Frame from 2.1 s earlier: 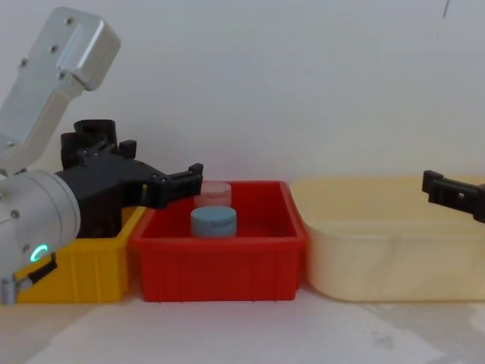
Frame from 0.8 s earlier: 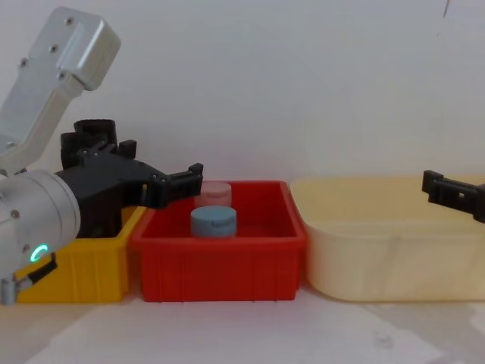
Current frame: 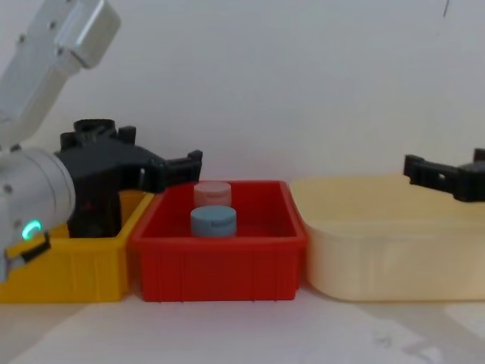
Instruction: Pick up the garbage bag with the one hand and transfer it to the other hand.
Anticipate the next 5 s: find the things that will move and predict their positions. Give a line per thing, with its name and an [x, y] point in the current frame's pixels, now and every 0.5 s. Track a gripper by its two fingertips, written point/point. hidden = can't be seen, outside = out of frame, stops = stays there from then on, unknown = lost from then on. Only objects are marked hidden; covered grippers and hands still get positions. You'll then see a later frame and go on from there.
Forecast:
left gripper: [130, 136]/[198, 164] [42, 78]/[112, 106] [5, 65]/[19, 89] [5, 98]/[26, 115] [12, 139]/[60, 149] [32, 154]/[88, 162] [62, 153]/[106, 164] [78, 155]/[112, 167] [89, 157]/[115, 170] [92, 158]/[117, 172] [92, 158]/[117, 172]
right gripper: [408, 167]/[478, 158] [335, 112]/[392, 109] [270, 88]/[320, 81] [237, 98]/[285, 91] [213, 116]/[260, 110] [187, 124]/[235, 118] [177, 139]/[224, 133] [176, 160]/[222, 154] [179, 182]/[222, 177] [183, 196]/[223, 190] [184, 207]/[223, 200]

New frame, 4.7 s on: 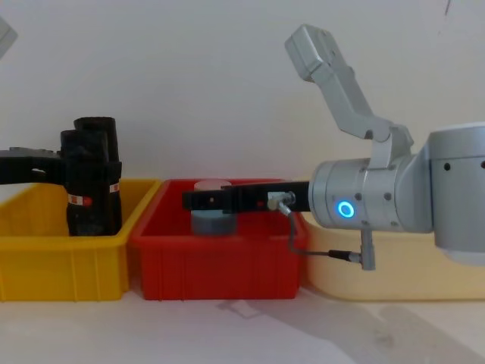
black garbage bag roll: [89, 207] [89, 207] [88, 207] [87, 207] [85, 207] [78, 185] [72, 114] [108, 63] [197, 65] [265, 66] [307, 57]
blue-lidded toothpick jar: [214, 249] [214, 249] [214, 249] [214, 248] [214, 248] [207, 228] [208, 157] [258, 98] [347, 99] [378, 138] [367, 186]
left gripper: [92, 158]/[117, 172] [92, 158]/[117, 172] [93, 158]/[114, 171] [94, 159]/[108, 169] [95, 160]/[103, 168] [87, 141]/[94, 149] [80, 67]/[87, 74] [117, 12]/[123, 14] [206, 16]/[212, 15] [275, 21]/[281, 18] [318, 13]/[325, 10]
right gripper: [185, 201]/[224, 194] [184, 212]/[222, 204] [185, 217]/[216, 209] [187, 218]/[208, 211] [189, 219]/[201, 212] [182, 198]/[193, 193] [182, 126]/[193, 122] [233, 64]/[245, 62] [325, 65]/[336, 64] [367, 82]/[387, 80] [371, 90]/[407, 88]

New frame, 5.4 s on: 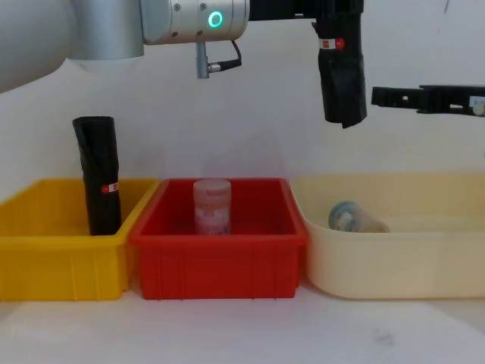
black garbage bag roll: [340, 49] [344, 47] [346, 47] [347, 47] [347, 47] [347, 47] [347, 47] [347, 47] [348, 46] [353, 45] [384, 46]
left gripper: [352, 8]/[360, 3] [357, 6]/[365, 1] [359, 5]/[367, 1] [359, 5]/[368, 1] [359, 5]/[368, 1] [359, 5]/[368, 1] [359, 5]/[368, 1] [359, 5]/[368, 1] [359, 5]/[368, 1] [346, 6]/[377, 1] [340, 7]/[382, 1]
right gripper: [374, 96]/[423, 95] [352, 84]/[398, 77] [349, 79]/[394, 69] [349, 81]/[396, 72] [337, 80]/[377, 73] [326, 74]/[363, 67] [321, 67]/[354, 62] [320, 62]/[348, 58] [322, 61]/[336, 58] [326, 59]/[339, 57] [356, 61]/[370, 59]

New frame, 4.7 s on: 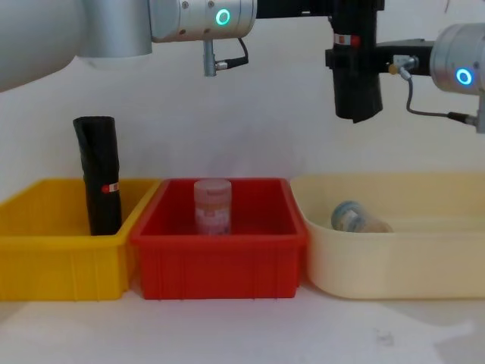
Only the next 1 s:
black garbage bag roll: [355, 44] [403, 48] [418, 149]
right gripper: [328, 59]/[342, 57] [375, 63]/[389, 61] [388, 81]/[412, 78]

